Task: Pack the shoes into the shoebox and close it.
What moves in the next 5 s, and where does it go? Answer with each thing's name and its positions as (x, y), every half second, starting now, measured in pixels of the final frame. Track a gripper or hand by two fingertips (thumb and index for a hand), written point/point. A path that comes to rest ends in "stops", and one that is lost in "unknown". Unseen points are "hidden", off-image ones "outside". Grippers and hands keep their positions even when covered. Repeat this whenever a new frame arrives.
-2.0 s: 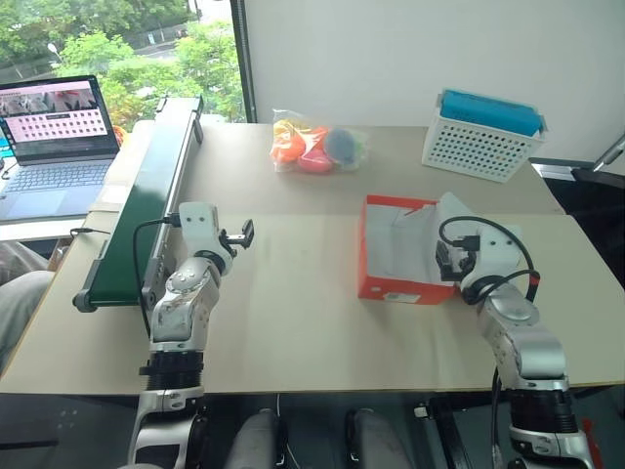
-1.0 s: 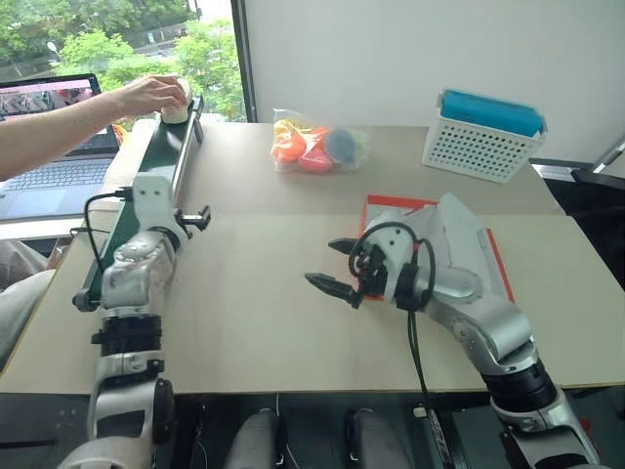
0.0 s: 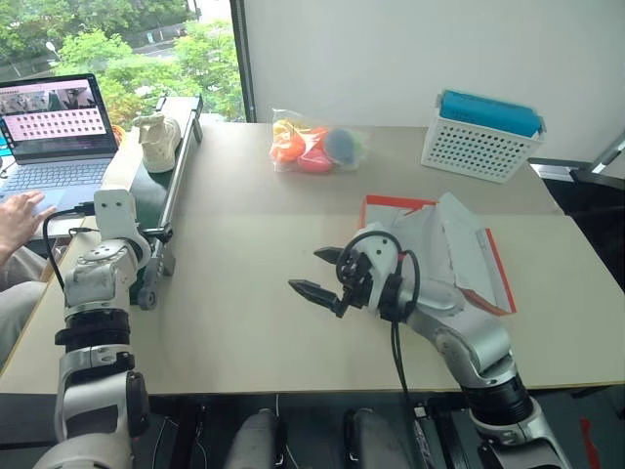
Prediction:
cream perforated shoe: (159, 143) (148, 172) (137, 202) (149, 194) (216, 155) (258, 167) (300, 179) (341, 183) (421, 172) (431, 216) (432, 253)
red shoebox with hinged lid: (408, 250) (408, 250) (408, 250) (409, 251) (412, 252) (410, 251) (408, 251) (406, 250) (405, 248) (411, 253) (422, 263)
left gripper: (110, 218)/(165, 223) (106, 217)/(160, 222) (104, 215)/(157, 219) (130, 206)/(167, 210) (202, 170)/(237, 175) (243, 181)/(275, 190) (284, 192)/(313, 206) (312, 203)/(340, 220) (330, 226)/(361, 247) (339, 234)/(369, 260) (342, 236)/(371, 266)
right gripper: (288, 281)/(313, 252) (287, 278)/(313, 251) (288, 276)/(314, 249) (296, 256)/(325, 233) (309, 225)/(338, 212) (319, 212)/(340, 205) (329, 199)/(342, 198) (352, 189)/(360, 191) (435, 172)/(443, 172) (441, 210)/(447, 208) (433, 245)/(440, 242)
human hand: (55, 209)/(44, 194) (62, 217)/(59, 200) (64, 219)/(63, 201) (65, 215)/(62, 198) (51, 198)/(41, 184) (45, 192)/(33, 180) (38, 186)/(25, 176) (35, 181)/(21, 172) (29, 184)/(16, 174) (35, 189)/(21, 179) (46, 188)/(32, 177)

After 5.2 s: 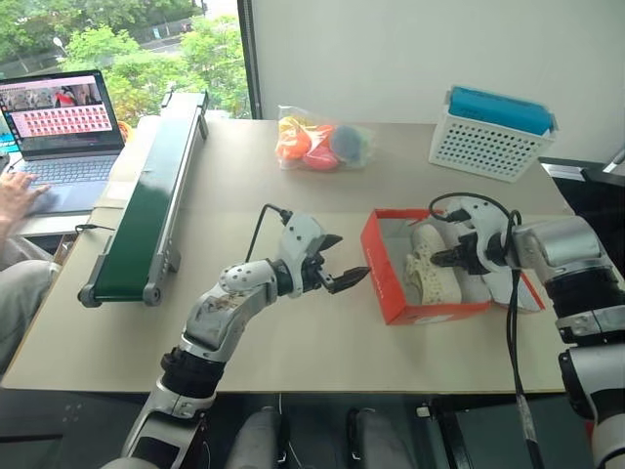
cream perforated shoe: (433, 268) (444, 273) stops
cream perforated shoe: hidden hidden hidden (146, 72) (162, 102) (167, 130) (156, 157) (145, 188) (139, 211) (147, 216) (194, 204)
red shoebox with hinged lid: (426, 267) (434, 276) stops
left gripper: (343, 237)/(371, 269) (279, 217)/(314, 238) (119, 215)/(174, 219) (119, 216)/(176, 220) (120, 217)/(177, 220) (120, 212)/(176, 215) (113, 199)/(168, 201) (109, 193)/(158, 194) (119, 198)/(151, 199) (135, 196)/(153, 197) (184, 177)/(198, 178)
right gripper: (430, 259)/(436, 255) (416, 218)/(427, 211) (334, 233)/(356, 214) (311, 278)/(335, 244) (309, 282)/(334, 250) (309, 284)/(334, 252) (310, 281)/(336, 251) (310, 279)/(336, 250) (310, 278)/(337, 250) (314, 274)/(341, 247) (332, 242)/(363, 226)
human hand: (50, 188)/(37, 176) (56, 199)/(46, 185) (41, 186)/(36, 165) (156, 96)/(162, 79) (81, 151)/(77, 139) (40, 181)/(27, 172) (42, 176)/(27, 168) (43, 186)/(33, 173) (55, 198)/(51, 180) (62, 194)/(53, 178) (56, 193)/(48, 179)

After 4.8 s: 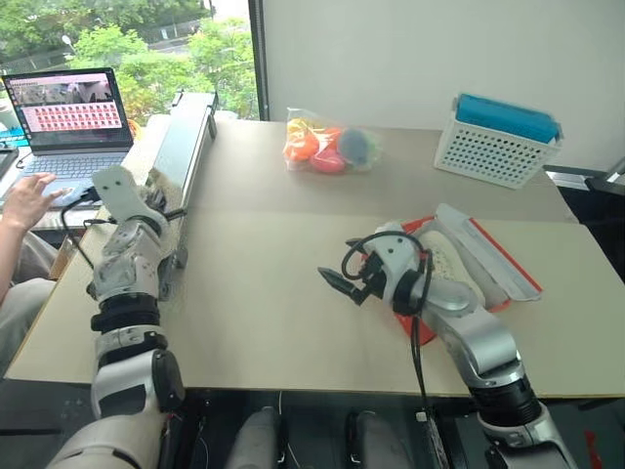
cream perforated shoe: (449, 276) (442, 272) (438, 271) (438, 271) (438, 271) (438, 271) (438, 271) (436, 270) (443, 271) stops
cream perforated shoe: (156, 217) (246, 195) (304, 214) (305, 215) (306, 215) (304, 213) (311, 202) (423, 201) (425, 259) (417, 282) (416, 286)
red shoebox with hinged lid: (438, 279) (430, 276) (428, 275) (428, 275) (428, 275) (428, 275) (428, 275) (426, 273) (431, 275) stops
left gripper: (146, 191)/(163, 191) (237, 168)/(249, 170) (305, 188)/(314, 193) (306, 187)/(315, 193) (307, 187)/(315, 191) (307, 184)/(315, 189) (306, 191)/(325, 194) (334, 230)/(348, 245) (350, 274)/(355, 296) (353, 271)/(359, 292) (353, 272)/(360, 294)
right gripper: (317, 268)/(345, 241) (338, 211)/(369, 209) (305, 187)/(321, 202) (309, 184)/(326, 201) (312, 180)/(331, 198) (320, 185)/(328, 191) (331, 174)/(338, 179) (434, 160)/(439, 164) (403, 224)/(409, 221) (389, 257)/(394, 249) (395, 250)/(402, 244)
human hand: (62, 192)/(55, 176) (50, 194)/(41, 183) outside outside outside outside outside outside (3, 200)/(2, 193) (8, 202)/(7, 192) (10, 201)/(8, 192)

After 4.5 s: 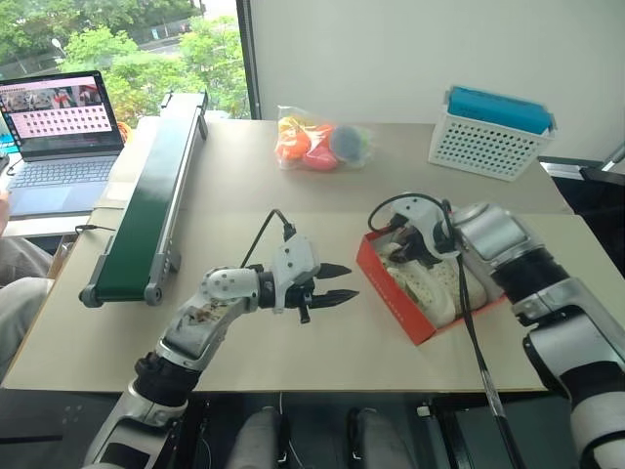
cream perforated shoe: (449, 272) (447, 273) (445, 274) (447, 274) (439, 272) (440, 273) (440, 273) (442, 269) (433, 266) (429, 263) (443, 263)
cream perforated shoe: (417, 282) (416, 286) (414, 290) (417, 291) (412, 289) (413, 290) (413, 290) (412, 286) (400, 268) (393, 250) (408, 245)
red shoebox with hinged lid: (433, 276) (431, 278) (430, 280) (432, 281) (428, 279) (429, 280) (429, 280) (430, 278) (420, 268) (412, 258) (425, 256)
right gripper: (389, 257)/(394, 249) (395, 250)/(402, 244) (401, 243)/(409, 238) (459, 257)/(467, 255) (463, 296)/(471, 290) (459, 350)/(467, 337) (453, 351)/(461, 339) (457, 345)/(463, 334) (409, 315)/(416, 305) (363, 284)/(370, 276) (382, 274)/(391, 262)

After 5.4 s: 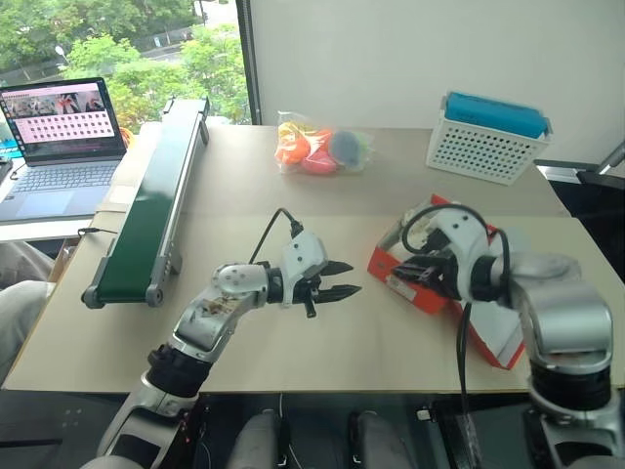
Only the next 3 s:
right gripper: (392, 271)/(402, 262) (418, 339)/(428, 338) (474, 321)/(483, 319) (477, 291)/(486, 288) (421, 256)/(430, 250) (415, 249)/(423, 242) (408, 243)/(417, 234)

